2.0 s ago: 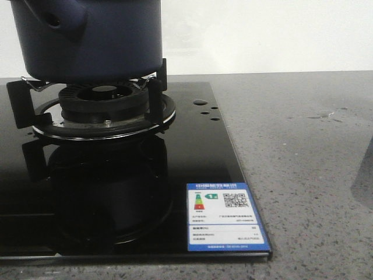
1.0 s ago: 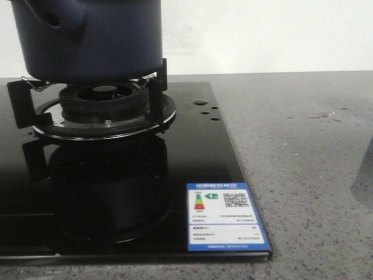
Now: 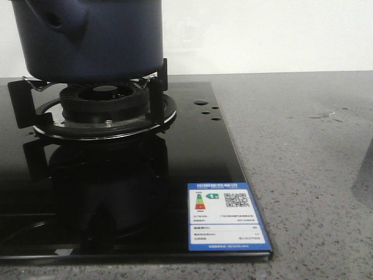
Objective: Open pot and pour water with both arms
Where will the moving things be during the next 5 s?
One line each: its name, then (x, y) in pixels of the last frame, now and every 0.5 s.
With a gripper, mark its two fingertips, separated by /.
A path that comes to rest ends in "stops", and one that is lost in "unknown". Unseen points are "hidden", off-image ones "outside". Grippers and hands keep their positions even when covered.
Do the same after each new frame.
light blue cup: hidden hidden hidden hidden hidden hidden hidden (370, 40) (346, 15) (252, 2) hidden

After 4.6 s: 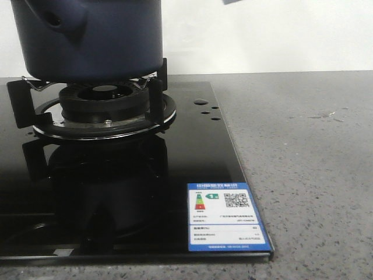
light blue cup: (231, 1) hidden hidden hidden hidden hidden hidden hidden hidden hidden (372, 21)

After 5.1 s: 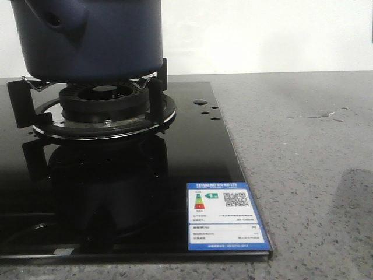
light blue cup: (372, 21) (365, 51) (364, 66) (363, 71) stops
right gripper: outside (357, 71)/(364, 60) (353, 84)/(360, 72) (352, 91)/(359, 77) (354, 97)/(361, 76) outside outside outside outside outside outside

